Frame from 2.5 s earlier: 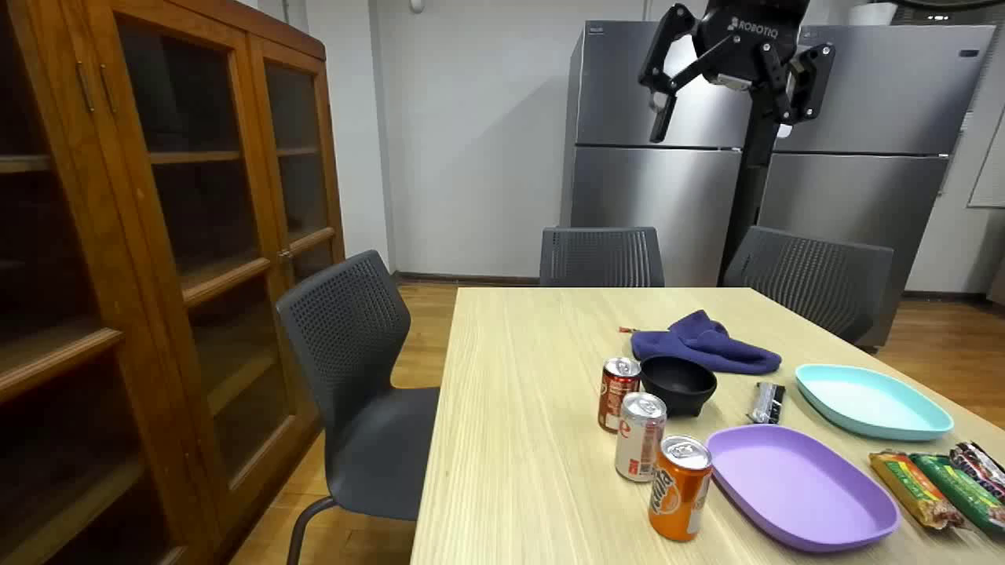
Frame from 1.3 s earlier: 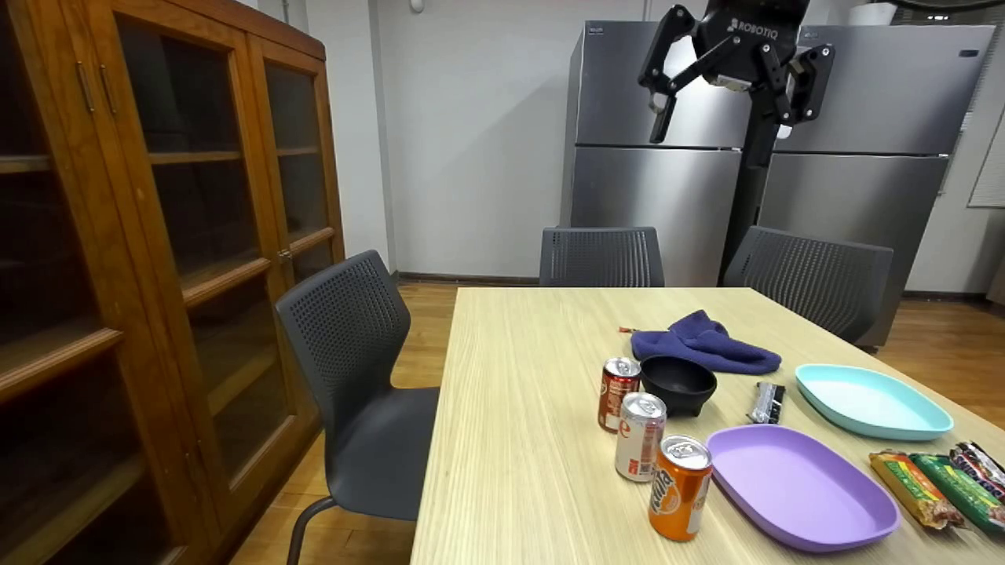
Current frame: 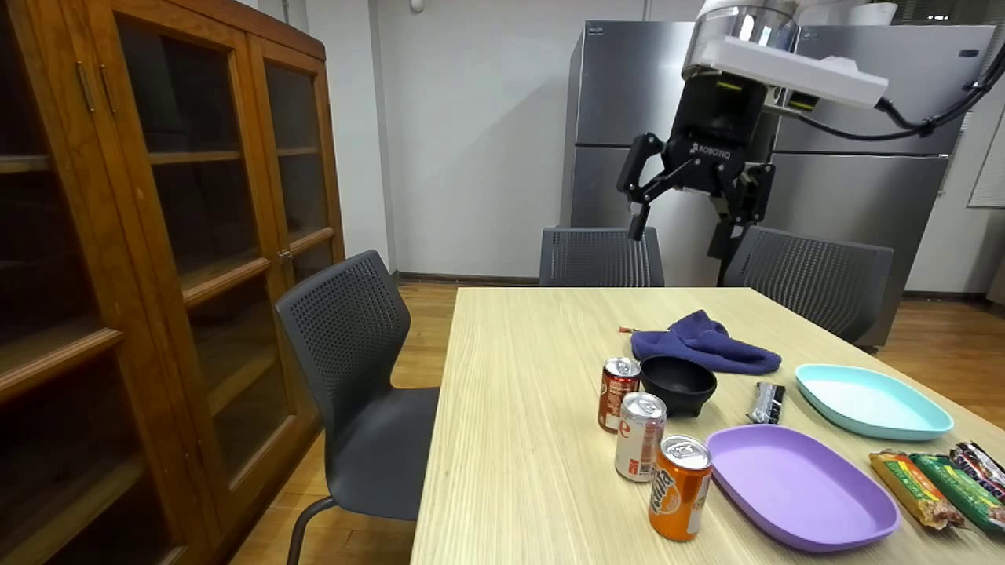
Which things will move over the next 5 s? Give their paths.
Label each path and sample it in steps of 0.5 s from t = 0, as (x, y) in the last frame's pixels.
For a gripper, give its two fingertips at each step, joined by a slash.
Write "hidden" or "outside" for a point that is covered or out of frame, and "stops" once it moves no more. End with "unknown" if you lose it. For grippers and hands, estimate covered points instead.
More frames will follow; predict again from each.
red soda can: (619, 395) (619, 395) (619, 395) (619, 395) (619, 395) (619, 395) (619, 395) (617, 395) (612, 391) (608, 361) (627, 324)
gripper: (710, 257)/(638, 242) (692, 294)/(627, 285) (677, 317)/(618, 315) (661, 339)/(605, 338) (653, 357)/(600, 356) (642, 370)/(589, 370) (639, 374)/(587, 376) (636, 375)/(589, 377) (630, 376)/(595, 378) (626, 344)/(591, 345) (642, 303)/(605, 303)

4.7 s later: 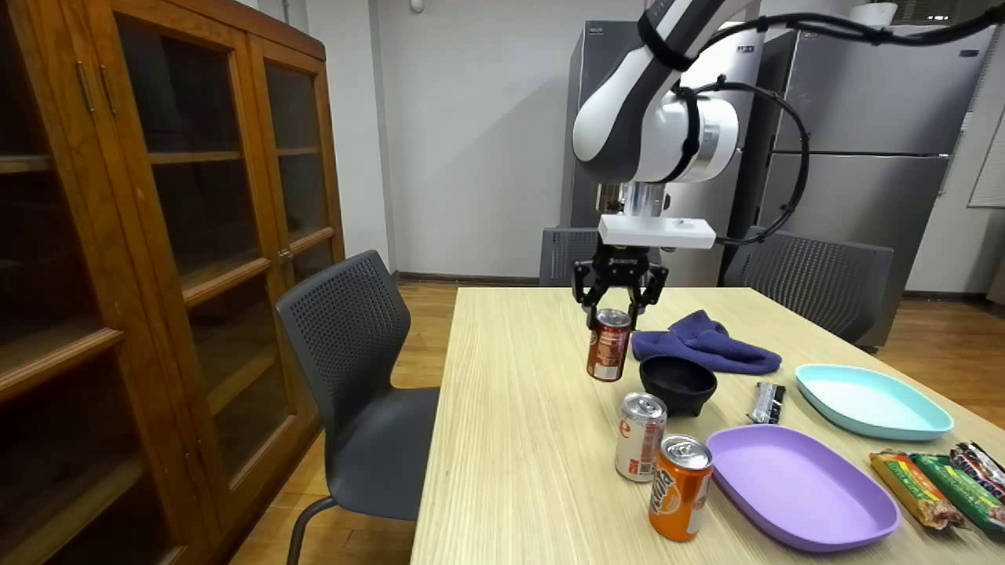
red soda can: (608, 345) (637, 313) (699, 319) (768, 354) (783, 381) (793, 408) (802, 432) stops
gripper: (627, 329)/(592, 329) (656, 295)/(619, 294) (724, 300)/(682, 299) (796, 334)/(749, 331) (841, 372)/(788, 364) (837, 402)/(785, 390) (834, 420)/(782, 406) (846, 412)/(768, 391) (827, 377)/(749, 352) (776, 347)/(701, 325) (716, 352)/(642, 332)

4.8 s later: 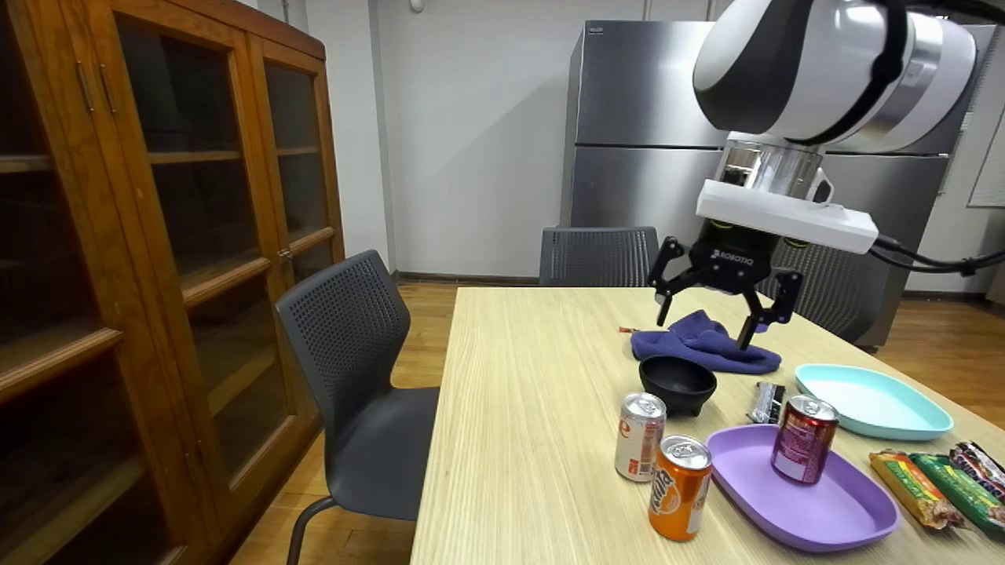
silver soda can: (639, 436) (639, 436) (639, 436) (639, 436) (639, 436) (639, 436) (638, 433) (630, 412) (661, 407) (691, 401) (720, 403)
gripper: (737, 346)/(663, 326) (699, 366)/(623, 347) (692, 385)/(619, 372) (684, 397)/(614, 388) (675, 409)/(607, 401) (674, 415)/(606, 408) (664, 427)/(619, 423) (652, 402)/(608, 397) (668, 377)/(624, 370) (709, 382)/(663, 372) (755, 400)/(706, 388)

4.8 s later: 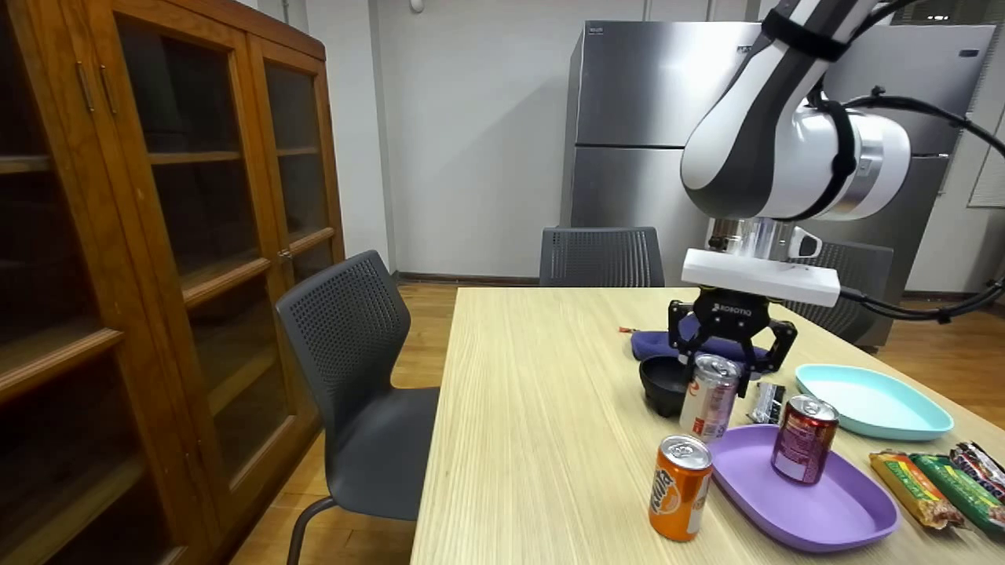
silver soda can: (710, 397) (736, 412) (757, 425) (762, 435) (763, 443) (768, 454) stops
gripper: (737, 393)/(689, 382) (773, 407)/(723, 395) (789, 419)/(737, 406) (792, 431)/(740, 418) (794, 436)/(741, 423) (808, 431)/(731, 413) (801, 412)/(722, 393) (770, 412)/(686, 394) (748, 430)/(659, 410) (746, 435)/(656, 415) (749, 444)/(659, 427)

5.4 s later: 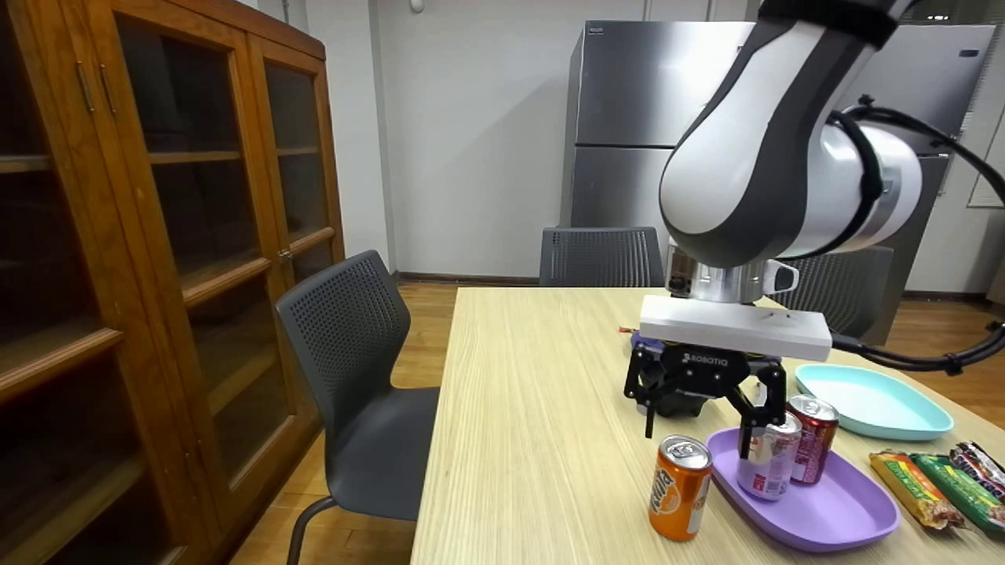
orange Fanta can: (680, 488) (680, 488) (680, 488) (687, 486) (696, 484) (705, 482) (760, 482) (819, 477) (863, 473) (871, 468) (858, 470)
gripper: (737, 451)/(652, 436) (724, 461)/(643, 447) (722, 473)/(642, 460) (716, 479)/(645, 467) (708, 482)/(654, 473) (731, 476)/(674, 468) (787, 475)/(728, 471) (848, 465)/(789, 463) (893, 463)/(833, 459) (899, 457)/(842, 457) (883, 460)/(829, 460)

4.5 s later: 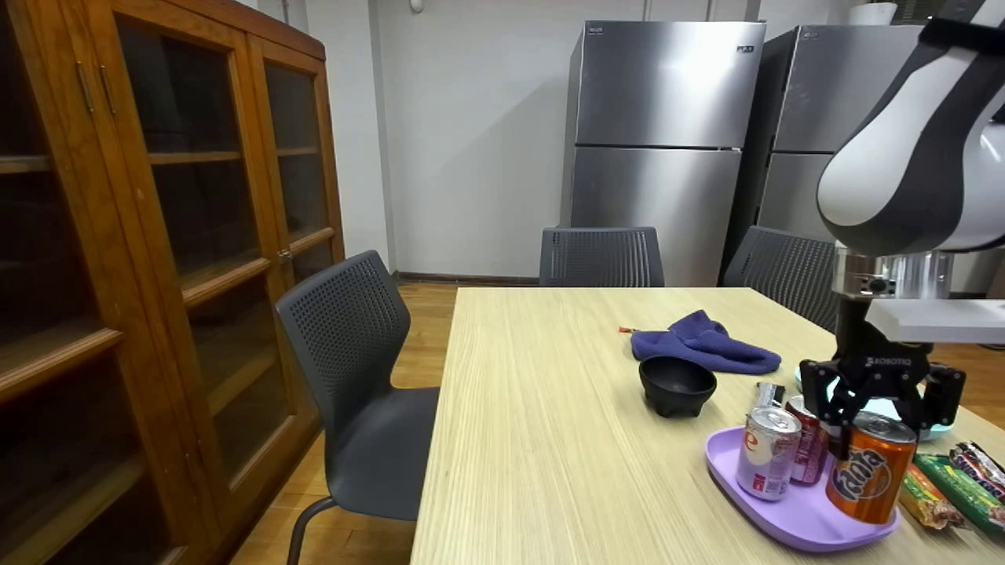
orange Fanta can: (872, 468) (857, 471) (848, 478) (843, 483) stops
gripper: (898, 457)/(842, 457) (882, 460)/(829, 460) (872, 466)/(820, 467) (880, 461)/(807, 462) (878, 440)/(802, 441) (884, 403)/(805, 401) (900, 366)/(817, 356) (904, 354)/(822, 338) (860, 362)/(787, 346) (829, 382)/(761, 365) (805, 392)/(744, 373)

